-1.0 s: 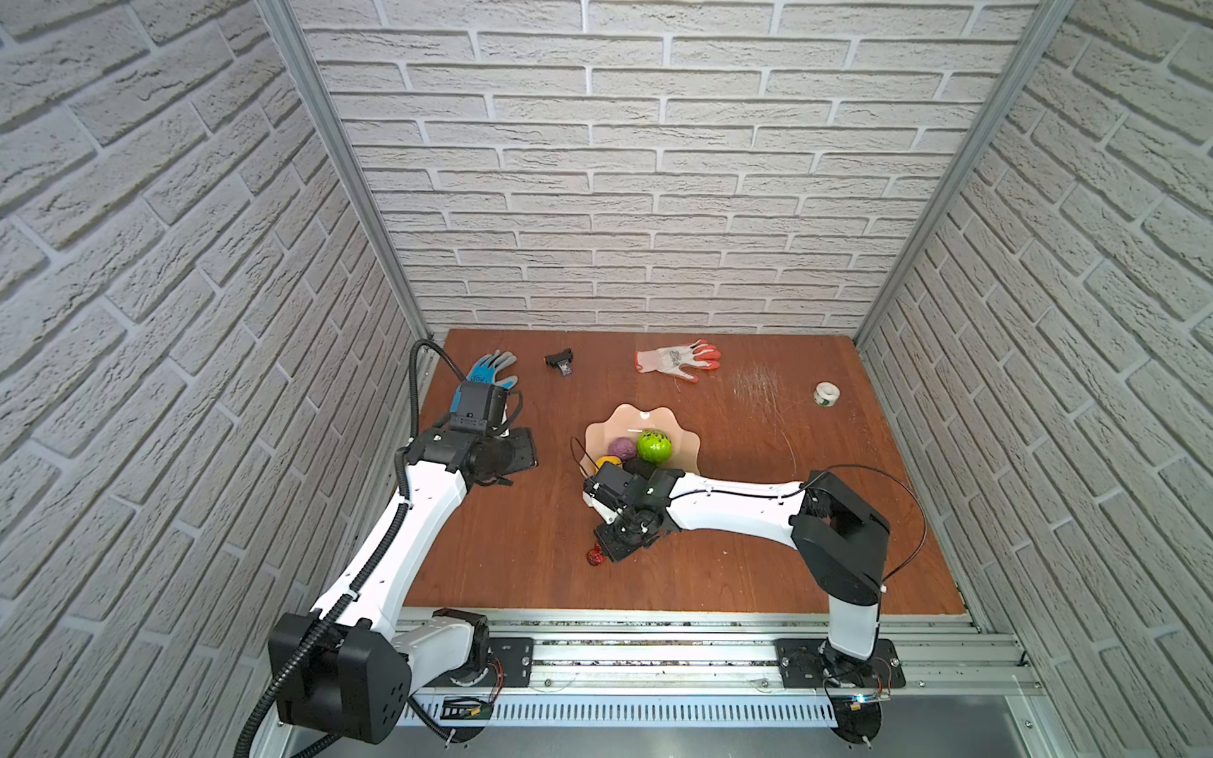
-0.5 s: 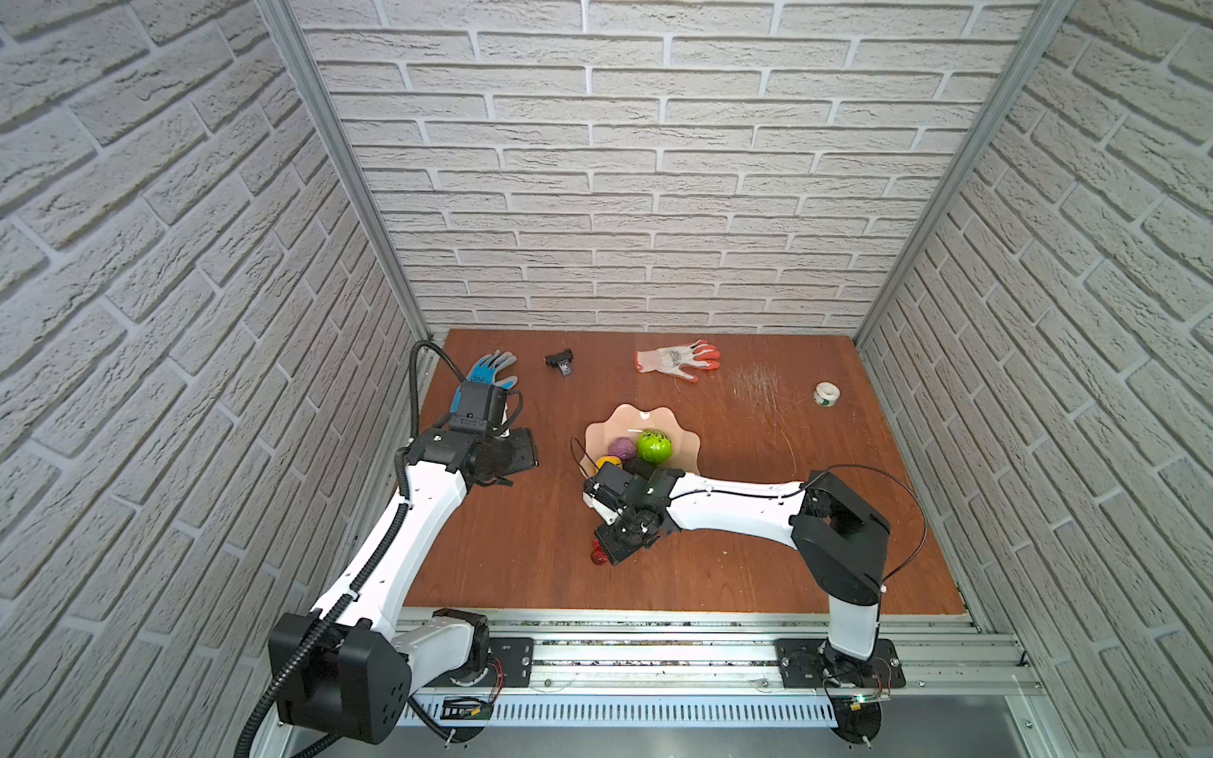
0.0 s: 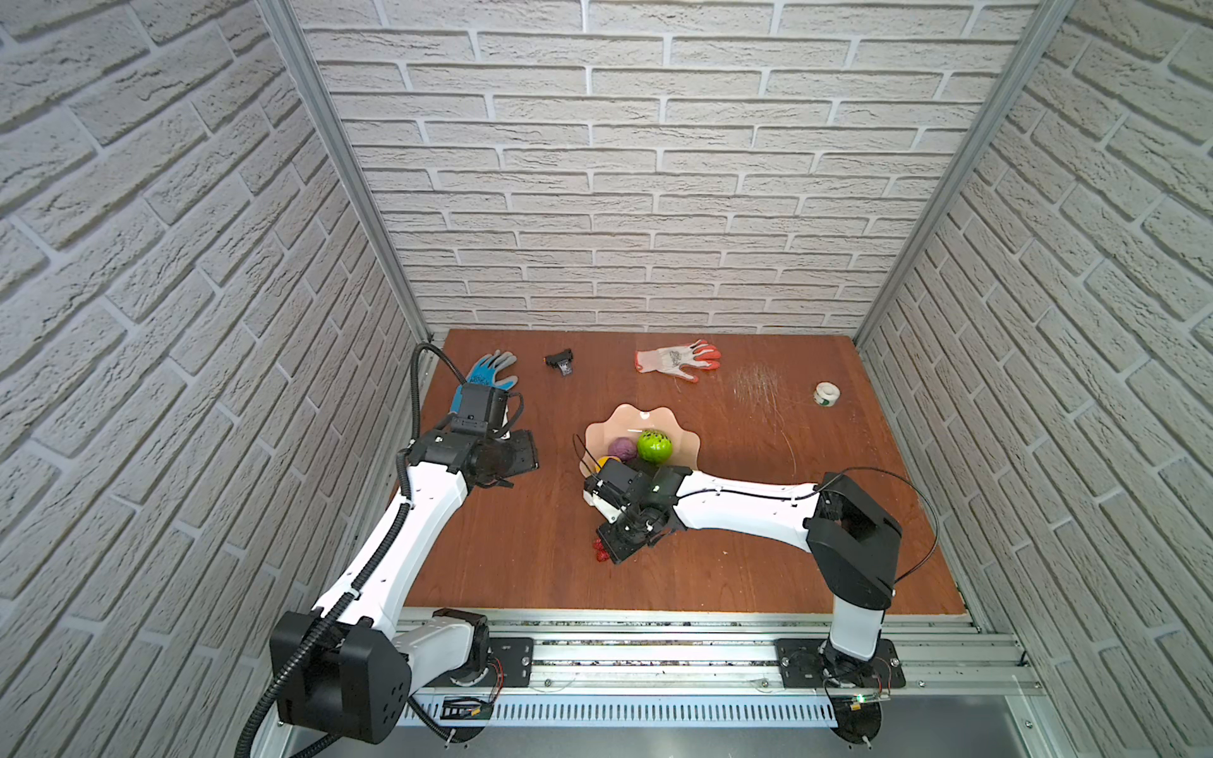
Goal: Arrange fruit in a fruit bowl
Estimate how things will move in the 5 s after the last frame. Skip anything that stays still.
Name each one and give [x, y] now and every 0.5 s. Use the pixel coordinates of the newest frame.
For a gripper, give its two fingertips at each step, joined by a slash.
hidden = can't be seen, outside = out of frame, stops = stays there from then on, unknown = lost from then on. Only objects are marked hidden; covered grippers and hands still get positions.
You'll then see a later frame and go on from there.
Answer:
small red cherries: [601, 550] [604, 540] [615, 499] [648, 466] [661, 463] [666, 470] stops
robot's left gripper: [506, 463]/[536, 454] [506, 464]/[536, 454] [506, 464]/[536, 454] [505, 464]/[536, 454] [504, 462]/[535, 453] [504, 463]/[535, 454] [504, 463]/[535, 453] [503, 462]/[538, 451] [495, 442]/[542, 429] [451, 442]/[500, 434] [445, 455]/[492, 448]
robot's right gripper: [610, 549]/[611, 548] [613, 545]/[615, 544] [625, 500]/[625, 499] [657, 466]/[658, 465] [668, 467]/[670, 467] [673, 470]/[674, 470] [673, 475]/[678, 473] [676, 470]/[689, 465] [687, 435]/[708, 427] [755, 402]/[807, 393] [767, 450]/[813, 447]

